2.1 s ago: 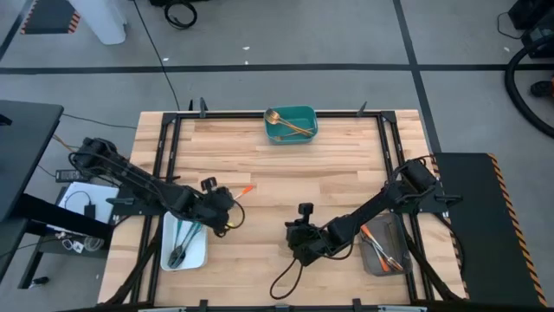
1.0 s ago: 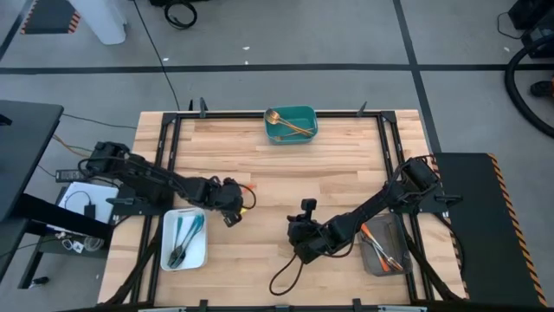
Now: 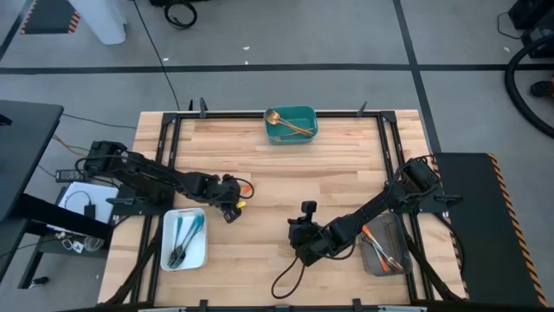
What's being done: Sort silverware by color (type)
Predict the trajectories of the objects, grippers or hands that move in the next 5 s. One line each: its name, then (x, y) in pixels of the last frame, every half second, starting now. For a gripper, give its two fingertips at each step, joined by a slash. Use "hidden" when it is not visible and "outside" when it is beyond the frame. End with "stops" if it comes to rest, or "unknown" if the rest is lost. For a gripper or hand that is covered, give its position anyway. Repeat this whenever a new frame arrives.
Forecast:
orange-handled fork: (236, 197) (236, 197) (239, 198) (249, 199) (259, 201) (264, 201) (265, 202) (266, 203) (268, 215) (280, 211) (302, 217)
robot's left gripper: (232, 201)/(235, 206) (233, 204)/(233, 205) (236, 204)/(236, 204) (245, 201)/(245, 201) (257, 202)/(257, 202) (262, 205)/(262, 205) (265, 205)/(265, 205) (266, 203)/(267, 206) (264, 192)/(265, 200) (266, 169)/(268, 179) (264, 141)/(268, 150)
robot's right gripper: (289, 221)/(289, 220) (289, 221)/(289, 220) (289, 221)/(289, 220) (290, 219)/(290, 218) (279, 216)/(279, 213) (271, 209)/(268, 202) (269, 201)/(267, 196) (268, 200)/(268, 200) (277, 209)/(276, 209) (285, 211)/(285, 210) (308, 211)/(308, 211)

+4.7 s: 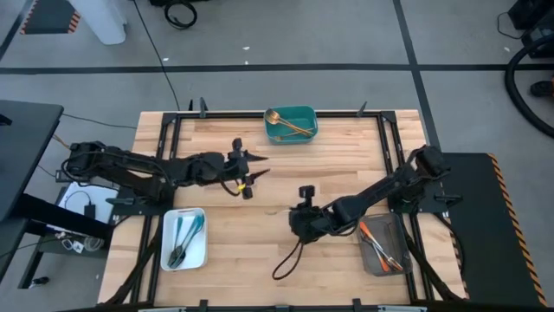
orange-handled fork: (287, 209) (312, 222) (339, 235) (374, 245) (385, 248) (380, 248) stops
robot's left gripper: (268, 159)/(270, 169) (263, 137)/(267, 146) (269, 141)/(271, 152) (272, 150)/(272, 161) (272, 150)/(272, 161) (272, 150)/(272, 161) (272, 151)/(272, 161) (272, 151)/(272, 161) (272, 151)/(272, 161) (270, 150)/(270, 161) (262, 147)/(263, 157)
robot's right gripper: (290, 210)/(290, 209) (321, 220)/(321, 220) (349, 237)/(349, 237) (382, 249)/(383, 249) (398, 245)/(398, 245) (388, 244)/(389, 243) (383, 249)/(384, 249) (382, 254)/(386, 252) (381, 257)/(389, 251) (377, 250)/(384, 243) (369, 230)/(374, 223)

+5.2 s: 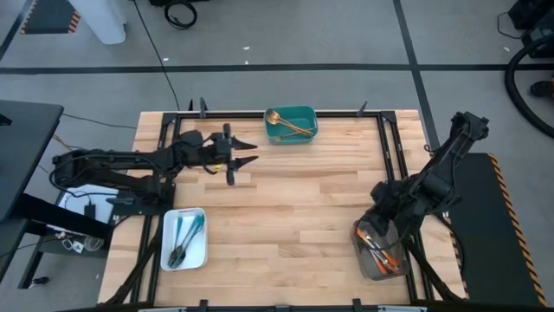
robot's left gripper: (258, 148)/(259, 157) (234, 146)/(235, 153) (216, 145)/(217, 151) (213, 149)/(214, 155) (215, 152)/(216, 158) (216, 155)/(218, 161) (216, 156)/(217, 162) (214, 156)/(216, 162) (216, 160)/(217, 165) stops
robot's right gripper: (364, 220)/(367, 214) (358, 183)/(360, 178) (365, 166)/(366, 163) (362, 166)/(362, 165) (358, 170)/(358, 169) (352, 169)/(352, 169) (349, 160)/(349, 160) (348, 150)/(349, 150) (351, 145)/(351, 145) stops

